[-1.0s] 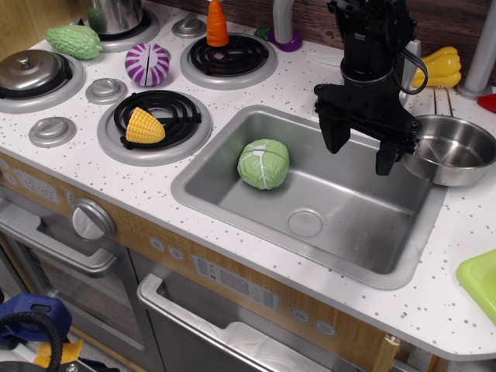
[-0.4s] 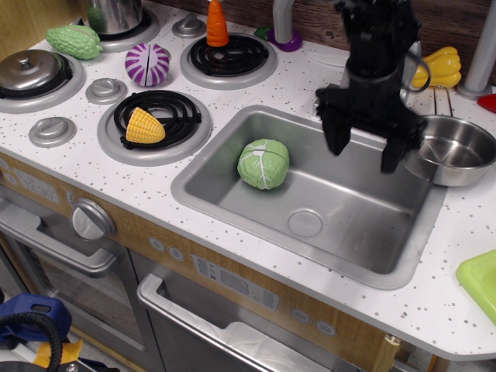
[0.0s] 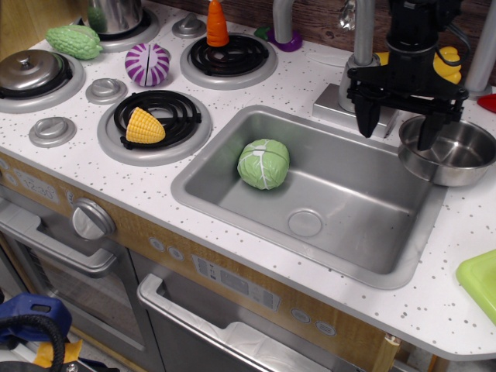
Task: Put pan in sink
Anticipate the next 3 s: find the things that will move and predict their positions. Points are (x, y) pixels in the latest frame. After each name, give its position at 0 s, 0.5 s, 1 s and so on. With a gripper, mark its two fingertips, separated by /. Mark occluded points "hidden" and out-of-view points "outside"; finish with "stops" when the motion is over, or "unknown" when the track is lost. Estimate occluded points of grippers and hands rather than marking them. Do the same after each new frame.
small silver pan: (448, 148) (448, 148) (448, 148) (443, 151) (419, 153) (365, 156) (320, 168)
black robot gripper: (367, 137)/(423, 150) (365, 148)/(420, 154) (363, 158)/(417, 159) (374, 165)/(407, 164) (361, 159)/(375, 160) (309, 156)/(322, 160) (270, 166)/(282, 171)

